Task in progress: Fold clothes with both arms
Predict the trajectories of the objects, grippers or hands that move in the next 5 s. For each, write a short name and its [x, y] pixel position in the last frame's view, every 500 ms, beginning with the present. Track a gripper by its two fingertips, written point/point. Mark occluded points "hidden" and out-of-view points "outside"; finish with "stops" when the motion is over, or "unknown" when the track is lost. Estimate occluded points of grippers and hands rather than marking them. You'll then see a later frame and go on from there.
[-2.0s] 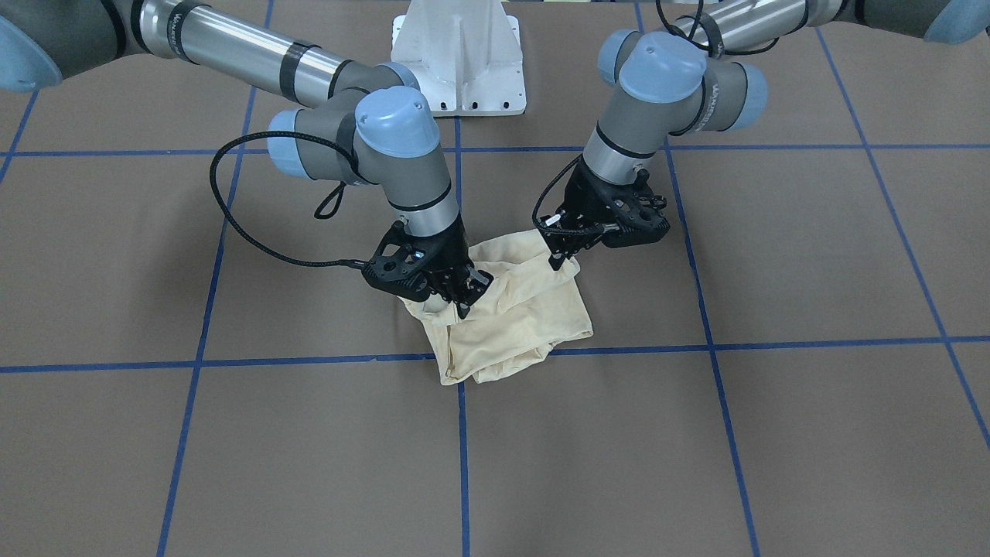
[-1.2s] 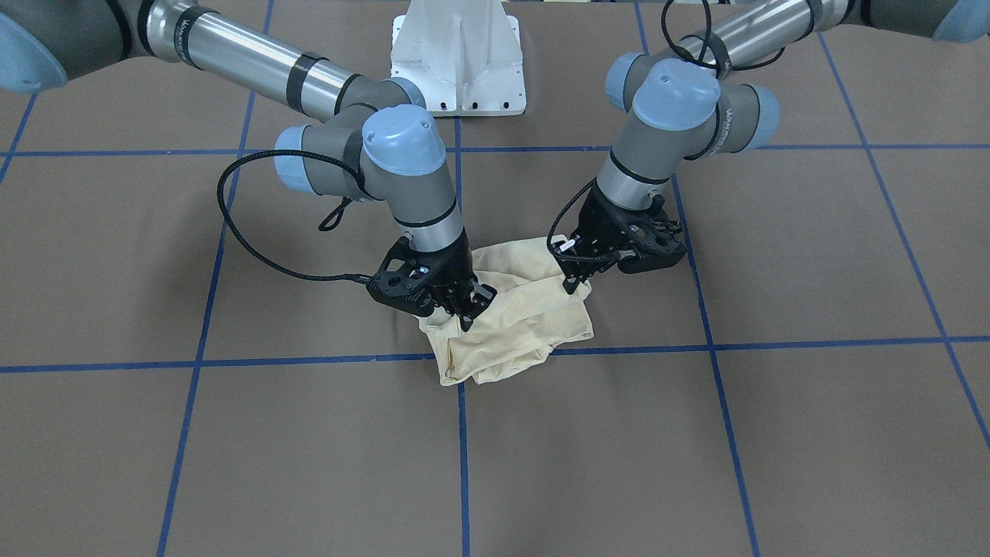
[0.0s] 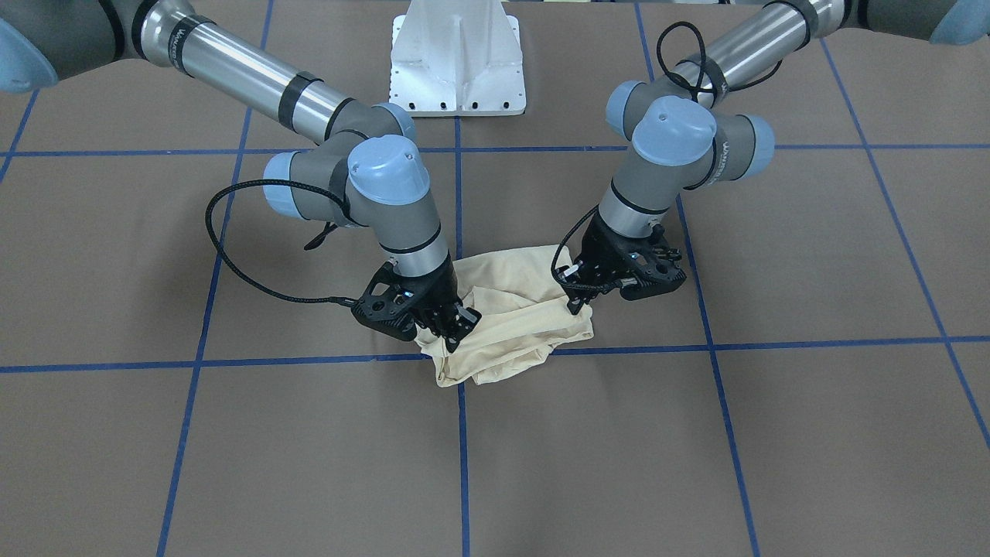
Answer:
robot's left gripper: [574, 311]/[573, 311] [577, 310]/[569, 312] [600, 296]/[555, 305] [622, 289]/[573, 295] [686, 279]/[636, 280] [708, 282]/[658, 285] [712, 284]/[661, 287] [715, 284]/[665, 288] [726, 289]/[677, 293] [754, 297]/[701, 299] [847, 307]/[787, 303]
robot's right gripper: [453, 350]/[450, 349] [460, 349]/[456, 348] [480, 355]/[439, 341] [498, 331]/[446, 320] [514, 272]/[459, 272] [513, 263]/[459, 271] [525, 286]/[472, 293] [534, 336]/[482, 342] [541, 390]/[485, 396] [534, 404]/[468, 411] [436, 408]/[357, 410]

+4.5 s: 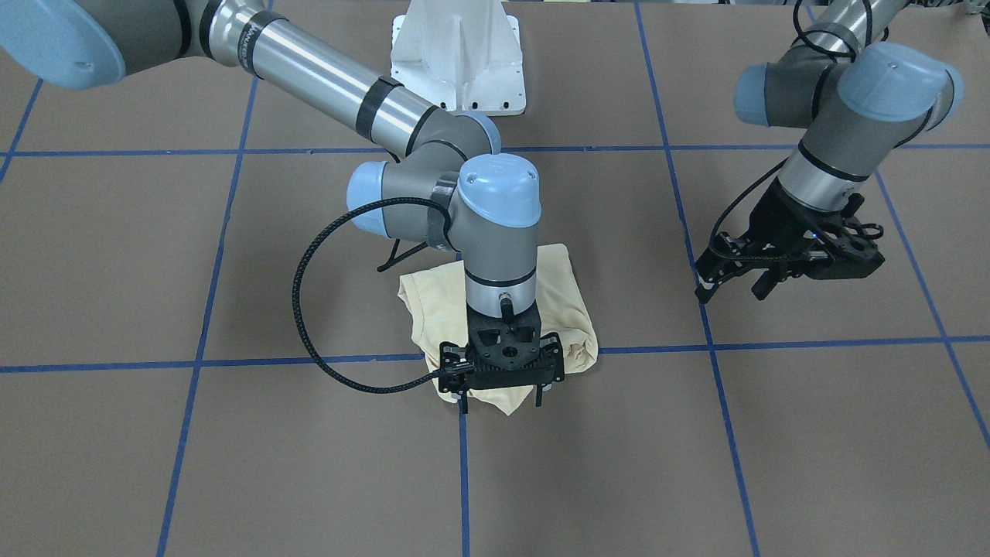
robot's left gripper: [754, 297]/[702, 299] [847, 307]/[788, 304] [903, 313]/[840, 305] [932, 305]/[868, 297] outside/[962, 278] outside outside outside outside outside outside
robot's right gripper: [534, 404]/[468, 411] [435, 408]/[356, 410] [220, 406]/[135, 410] [3, 407]/outside outside outside outside outside outside outside outside

